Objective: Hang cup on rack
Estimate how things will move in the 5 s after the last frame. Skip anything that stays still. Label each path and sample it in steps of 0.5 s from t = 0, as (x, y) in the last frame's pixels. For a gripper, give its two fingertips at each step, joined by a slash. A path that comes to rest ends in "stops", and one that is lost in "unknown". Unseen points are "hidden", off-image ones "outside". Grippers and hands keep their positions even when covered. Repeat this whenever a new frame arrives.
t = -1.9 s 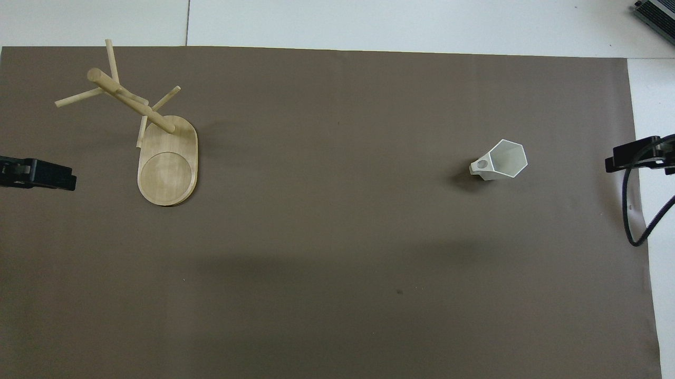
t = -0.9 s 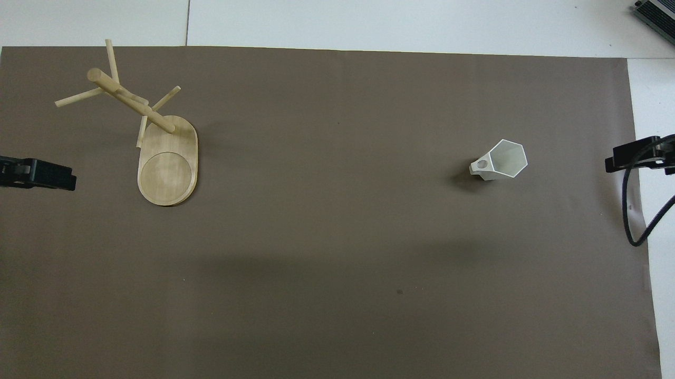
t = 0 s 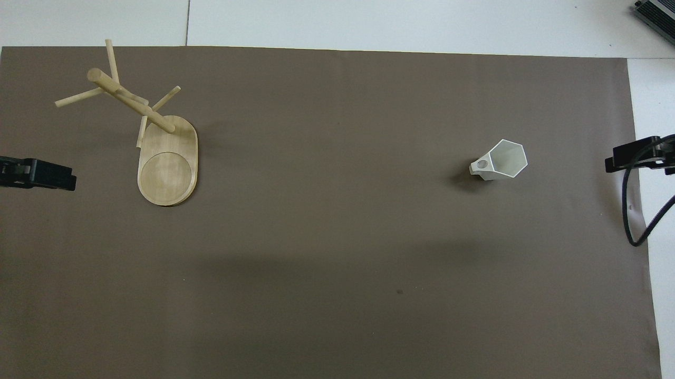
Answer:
robot's right gripper: (666, 168)/(610, 165) (664, 167)/(608, 165) (653, 158)/(599, 155) (634, 152)/(584, 150) (603, 154)/(557, 152) (575, 153)/(534, 152) (559, 153)/(519, 153) (552, 156)/(513, 153) (547, 163)/(509, 157) (538, 162)/(513, 158) (527, 159)/(519, 158)

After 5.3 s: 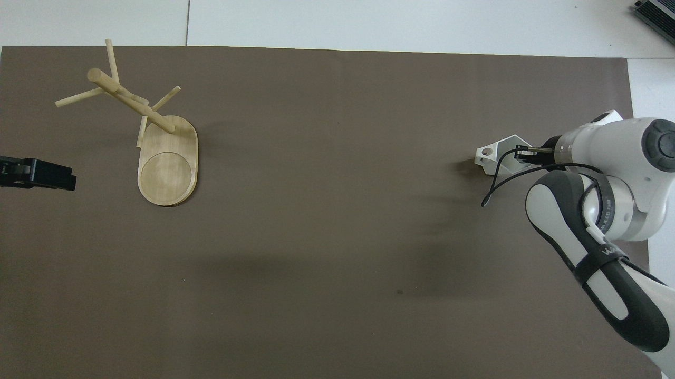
white faceted cup: (505, 156) (505, 155) (512, 155) (528, 156) (544, 157) (534, 158) (489, 163) (434, 177) (369, 187) (316, 198) (284, 212)
robot's left gripper: (65, 183)/(3, 181) (65, 183)/(3, 181) (65, 183)/(3, 181) (68, 187)/(6, 185) (92, 211)/(32, 226) (110, 219)/(56, 250) (137, 219)/(100, 269) (150, 194)/(132, 253) (171, 174)/(167, 230) (187, 171)/(186, 224) (215, 180)/(211, 235)
robot's right gripper: (523, 158)/(521, 157) (521, 158)/(519, 158) (532, 155)/(531, 155) (555, 158)/(553, 158) (578, 157)/(576, 157) (564, 159)/(562, 159) (517, 163)/(516, 163) (455, 177)/(454, 176) (401, 188)/(399, 188) (336, 202)/(334, 202) (312, 212)/(310, 212)

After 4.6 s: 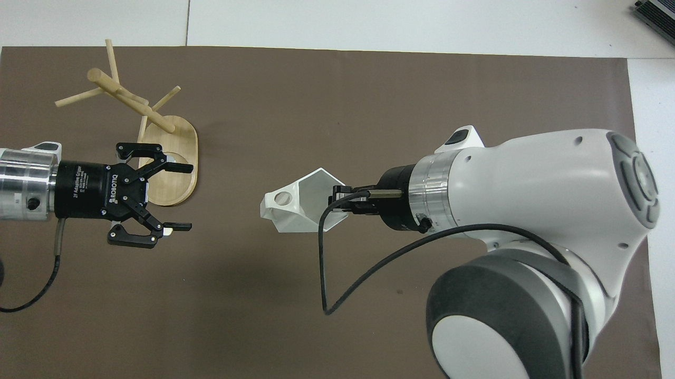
white faceted cup: (307, 202) (276, 216) (258, 218) (258, 219) (258, 219) (258, 219) (258, 216) (248, 212) (235, 217) (203, 184) (189, 151)
robot's left gripper: (188, 170)/(187, 224) (225, 184)/(220, 239) (234, 206)/(226, 261) (233, 210)/(225, 265) (230, 197)/(228, 252) (241, 194)/(242, 248) (244, 203)/(245, 241) (236, 201)/(236, 240) (220, 204)/(221, 242) (182, 184)/(191, 216) (164, 154)/(181, 180)
robot's right gripper: (333, 204)/(331, 203) (304, 215)/(302, 215) (286, 218)/(284, 218) (284, 220)/(282, 220) (286, 218)/(284, 218) (286, 218)/(284, 218) (286, 215)/(284, 215) (289, 215)/(277, 214) (314, 214)/(265, 210) (325, 204)/(278, 198) (368, 172)/(325, 162)

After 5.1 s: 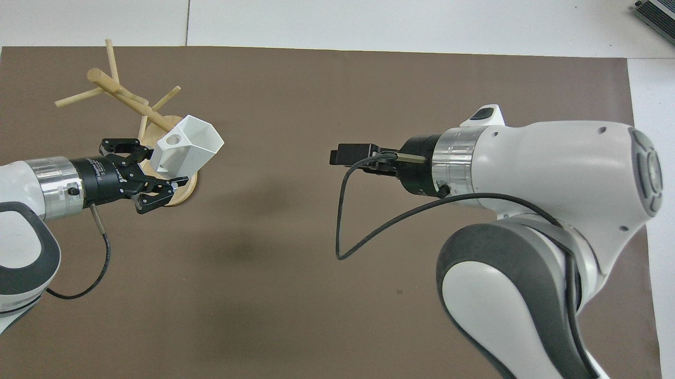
white faceted cup: (188, 147) (180, 124) (172, 115) (165, 109) (159, 105) (155, 102) (154, 108) stops
robot's left gripper: (164, 153)/(182, 178) (158, 133)/(180, 154) (151, 126)/(175, 143) (147, 123)/(172, 138) (144, 121)/(169, 133) (140, 118)/(166, 127) (130, 116)/(168, 126) (128, 117)/(165, 130) (79, 119)/(118, 147) (27, 101)/(63, 148) (33, 95)/(32, 152)
robot's right gripper: (376, 167)/(333, 157) (446, 136)/(404, 131) (513, 120)/(470, 130) (570, 121)/(526, 132) (606, 117)/(555, 133) (617, 132)/(565, 141) (635, 137)/(579, 143) (650, 152)/(594, 153) (649, 157)/(592, 156) (647, 164)/(590, 161) (645, 164)/(588, 161)

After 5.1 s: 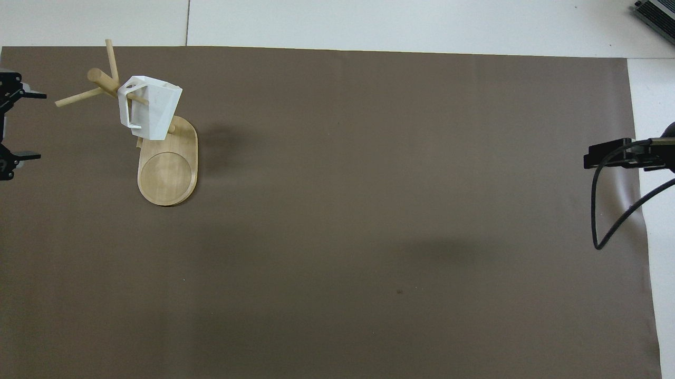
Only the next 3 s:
robot's left gripper: (33, 96)/(28, 152) (46, 117)/(7, 153) (47, 158)/outside (58, 183)/outside (48, 187)/outside stops
robot's right gripper: (645, 164)/(588, 161) (641, 162)/(584, 161) (648, 163)/(591, 161) (654, 164)/(597, 161) (662, 165)/(605, 161) (659, 166)/(602, 161) (657, 168)/(601, 163)

